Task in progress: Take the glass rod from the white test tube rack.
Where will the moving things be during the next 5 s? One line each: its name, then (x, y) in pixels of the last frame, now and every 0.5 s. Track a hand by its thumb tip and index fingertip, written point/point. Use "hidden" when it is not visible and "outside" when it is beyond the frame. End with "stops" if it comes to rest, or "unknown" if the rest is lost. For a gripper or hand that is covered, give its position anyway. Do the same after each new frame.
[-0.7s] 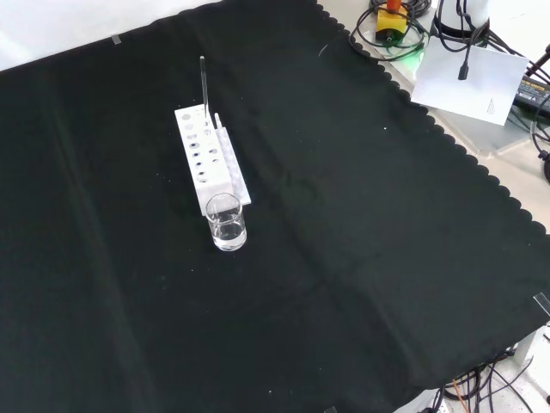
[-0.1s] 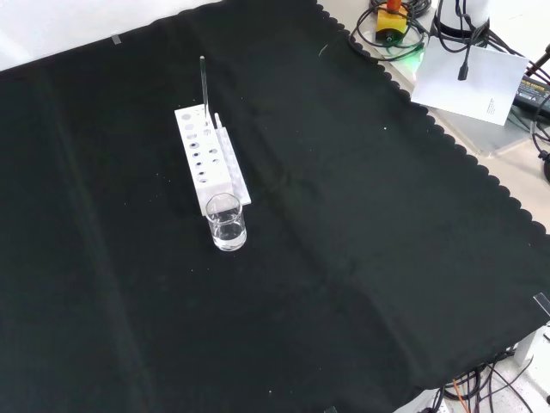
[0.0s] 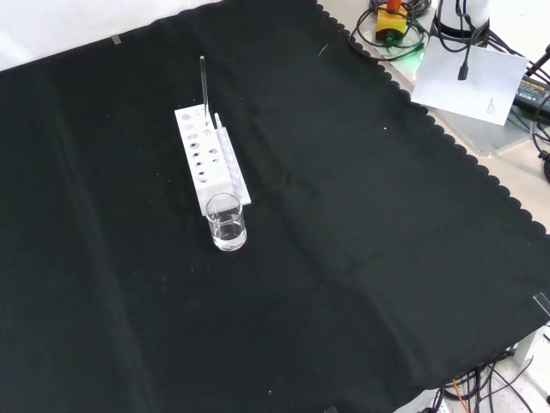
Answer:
white robot hand: outside outside outside outside outside outside outside (207, 26)/(149, 11) (207, 39)/(151, 26) (213, 57)/(161, 48) (219, 76)/(177, 74)

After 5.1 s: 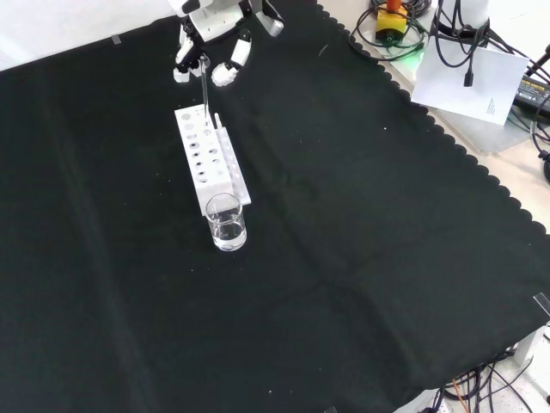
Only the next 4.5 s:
glass rod: (205, 101) (205, 99) (200, 96) (200, 96) (200, 96) (200, 96) (202, 97) (200, 96) (195, 95) (202, 71)
white robot hand: (219, 78)/(181, 77) (209, 70)/(179, 71) (203, 68)/(177, 74) (208, 68)/(175, 73) (212, 68)/(173, 71) (211, 65)/(178, 69) (209, 65)/(188, 68) (204, 64)/(189, 68) (202, 61)/(189, 65) (211, 29)/(198, 34)

